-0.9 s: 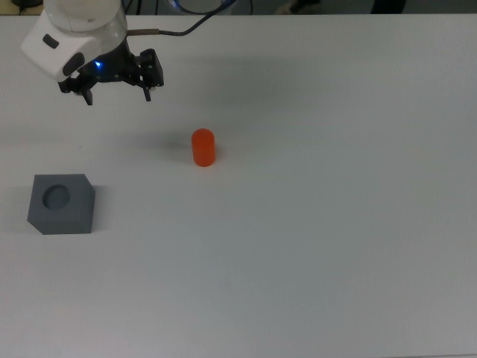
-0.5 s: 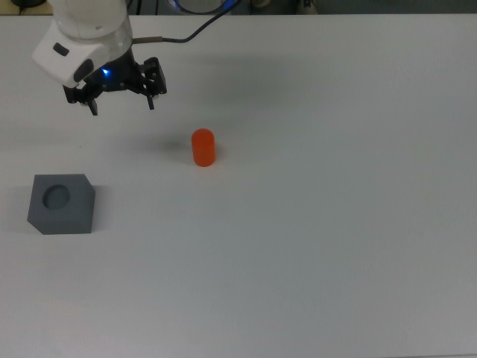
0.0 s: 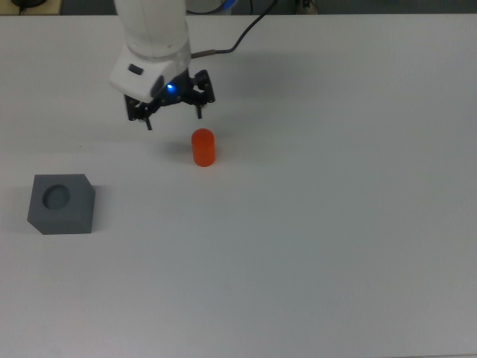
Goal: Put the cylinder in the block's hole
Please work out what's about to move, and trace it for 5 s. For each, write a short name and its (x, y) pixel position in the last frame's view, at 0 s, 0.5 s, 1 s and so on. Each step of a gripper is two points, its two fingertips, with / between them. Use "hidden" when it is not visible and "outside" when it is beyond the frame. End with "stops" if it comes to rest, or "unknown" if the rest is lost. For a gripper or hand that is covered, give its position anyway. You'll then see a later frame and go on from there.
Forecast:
orange cylinder: (203, 148) (203, 148) (204, 151) (209, 156) (212, 157) (212, 157) (208, 160) (148, 160) (85, 168) (51, 178) (49, 187)
gripper: (151, 126)/(197, 116) (175, 139)/(216, 126) (185, 142)/(207, 134) (207, 139)/(208, 139) (196, 145)/(218, 136) (189, 155)/(226, 142) (196, 158)/(218, 150) (142, 156)/(169, 153) (62, 148)/(90, 151) (38, 167)/(67, 171) (33, 175)/(63, 179)

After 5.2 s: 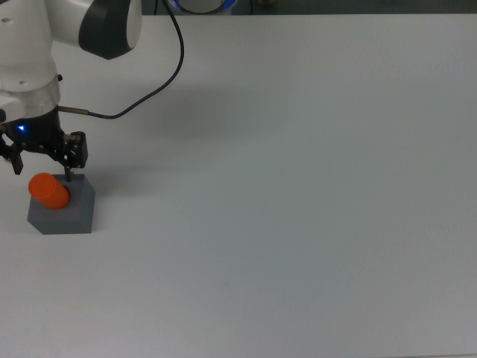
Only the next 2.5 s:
gripper: (25, 172)/(68, 178) (31, 153)/(86, 159) (89, 119)/(143, 119) (108, 122)/(161, 120) (119, 123)/(171, 120) (119, 123)/(171, 120)

